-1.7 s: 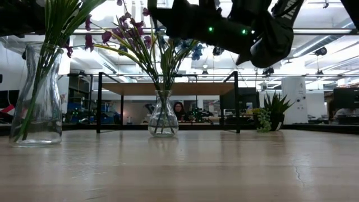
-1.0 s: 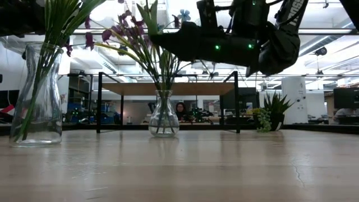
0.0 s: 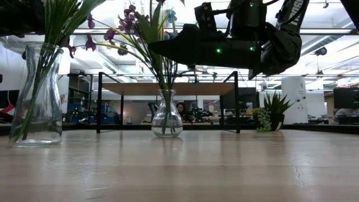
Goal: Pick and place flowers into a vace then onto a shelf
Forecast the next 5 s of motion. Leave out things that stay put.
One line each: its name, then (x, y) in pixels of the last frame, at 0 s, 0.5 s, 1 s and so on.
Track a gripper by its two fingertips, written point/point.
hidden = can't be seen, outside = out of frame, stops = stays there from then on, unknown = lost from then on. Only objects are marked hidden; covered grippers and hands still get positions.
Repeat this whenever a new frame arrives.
tulip stem with broad leaves: (157, 64) (161, 64) (166, 64) (173, 64) stops
blue flower bunch: (177, 65) (181, 64) (184, 62) (189, 58) (192, 55) stops
robot's right gripper: (150, 45)/(153, 47) (155, 35)/(160, 40) (181, 34)/(182, 42) (175, 2)/(174, 14) outside/(183, 10) outside outside (263, 28)/(257, 37) (211, 60)/(212, 68) (175, 97)/(189, 99) (156, 98)/(172, 101)

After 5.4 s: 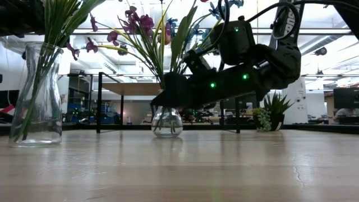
small round glass vase: (167, 114) (173, 90) (178, 66) (185, 55) (195, 62) (204, 70) stops
tulip stem with broad leaves: (175, 64) (178, 47) (182, 30) (188, 23) (197, 29) (206, 35) (207, 38) stops
purple flower bunch: (138, 55) (151, 38) (163, 21) (173, 15) (178, 24) (184, 33) stops
blue flower bunch: (194, 55) (194, 38) (193, 21) (197, 15) (208, 23) (218, 31) (219, 34) stops
robot's right gripper: (153, 101)/(169, 103) (158, 97)/(166, 99) (162, 78)/(168, 80) (184, 29)/(189, 32) (195, 53)/(199, 55) (198, 59)/(202, 60) (198, 63)/(203, 64) (199, 62)/(207, 64) (219, 39)/(221, 46) (265, 38)/(261, 45) (274, 47)/(272, 50)

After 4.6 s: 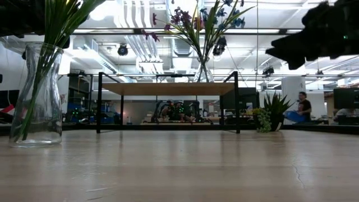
tall glass vase: (39, 94) (39, 94) (39, 94) (39, 94) (39, 94) (39, 94) (39, 94) (40, 94) (40, 94) (46, 94) (51, 94)
white and pink flower bouquet: (55, 42) (55, 42) (55, 42) (55, 42) (55, 42) (55, 42) (56, 42) (56, 42) (57, 42) (64, 42) (71, 42)
robot's left gripper: (77, 13)/(77, 13) (81, 17)/(79, 15) (96, 36)/(84, 26) (78, 57)/(68, 42) (63, 71)/(48, 56) (57, 66)/(40, 53) (63, 67)/(42, 55) (55, 75)/(29, 61) (64, 70)/(36, 55) (70, 81)/(42, 67) (80, 82)/(54, 66)
robot's right gripper: (270, 42)/(266, 49) (274, 48)/(272, 50) stops

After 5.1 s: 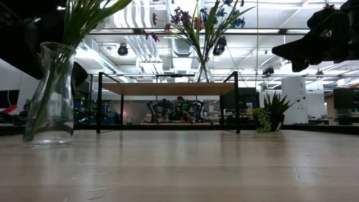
tall glass vase: (52, 94) (55, 95) (54, 95) (64, 88) (104, 56) (135, 35) (141, 50) (142, 63) (141, 64) stops
white and pink flower bouquet: (72, 42) (75, 42) (73, 42) (87, 38) (110, 20) (131, 7) (143, 22) (147, 34) (145, 36) stops
robot's left gripper: (79, 84)/(53, 69) (80, 88)/(57, 71) (88, 77)/(60, 62) (82, 75)/(67, 67) (117, 46)/(113, 37) (132, 13)/(136, 8) (136, 35)/(142, 35) (139, 45)/(145, 44) (137, 50)/(143, 48) (135, 54)/(143, 53) (129, 44)/(139, 41)

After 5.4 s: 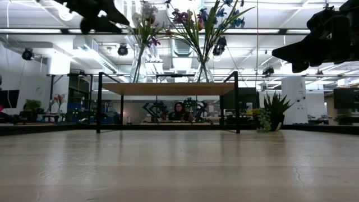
robot's left gripper: (119, 29)/(126, 23) (105, 17)/(104, 12) (93, 15)/(93, 15) (86, 22)/(86, 22) (77, 29)/(77, 29) (77, 34)/(77, 34) (78, 37)/(78, 37) stops
robot's right gripper: (273, 53)/(272, 53) (273, 53)/(273, 53) (274, 51)/(274, 51) (275, 49)/(275, 49) (280, 41)/(280, 41) (277, 52)/(277, 52) (277, 48)/(277, 48) stops

